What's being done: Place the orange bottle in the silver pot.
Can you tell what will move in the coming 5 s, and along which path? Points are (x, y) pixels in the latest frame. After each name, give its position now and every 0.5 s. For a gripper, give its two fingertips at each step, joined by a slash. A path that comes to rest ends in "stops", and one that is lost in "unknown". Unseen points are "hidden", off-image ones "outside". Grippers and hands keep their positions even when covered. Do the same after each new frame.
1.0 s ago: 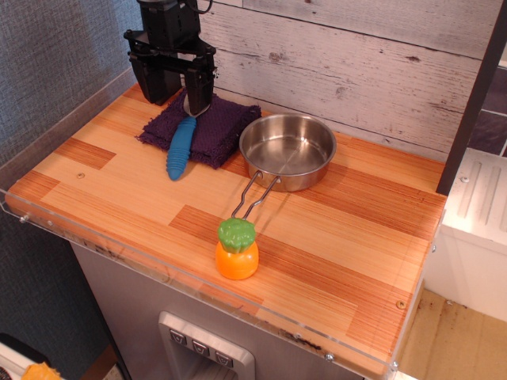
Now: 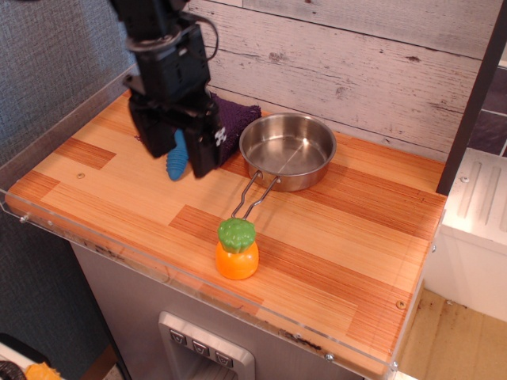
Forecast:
orange bottle with green top: (237, 249) (237, 250) (238, 252) (237, 249) (231, 233) (258, 194) (285, 154) (293, 146) stops
black robot gripper: (158, 155)/(203, 175) (178, 198)/(223, 228) (205, 233)/(248, 272) (206, 240)/(246, 276) (203, 227)/(234, 252) (233, 189)/(263, 211) (262, 151)/(293, 170) (271, 143)/(302, 161) (267, 132)/(310, 154) (225, 97)/(270, 115) (188, 103)/(234, 120)

